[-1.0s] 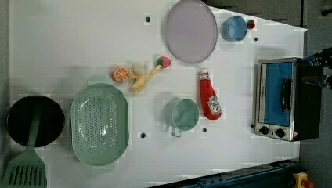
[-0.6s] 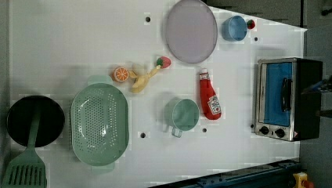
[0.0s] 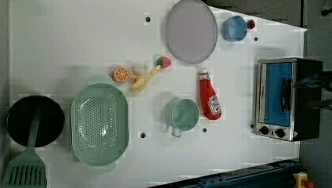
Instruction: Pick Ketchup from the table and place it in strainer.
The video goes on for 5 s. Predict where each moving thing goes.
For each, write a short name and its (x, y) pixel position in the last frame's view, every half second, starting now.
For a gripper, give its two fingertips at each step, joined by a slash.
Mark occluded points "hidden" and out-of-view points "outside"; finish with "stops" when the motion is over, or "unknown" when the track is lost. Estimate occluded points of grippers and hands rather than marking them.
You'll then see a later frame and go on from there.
red ketchup bottle: (209, 97) (209, 97) (209, 97) (209, 97) (210, 96) (219, 90) (267, 80) (244, 78) (155, 109) (114, 122) (96, 128)
black robot gripper: (294, 85)/(307, 104) (242, 101)/(259, 106) (227, 100)/(245, 101) (209, 104)/(227, 103) (200, 107)/(209, 106) (208, 102)/(218, 101) (251, 94)/(260, 95) (224, 94)/(235, 96) (139, 126)/(150, 129) (119, 131)/(134, 132) (154, 120)/(169, 125)

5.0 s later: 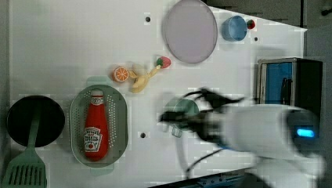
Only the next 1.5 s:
black robot gripper: (160, 118)/(175, 124) (271, 84)/(281, 106) (300, 80)/(309, 106) (297, 87)/(307, 114)

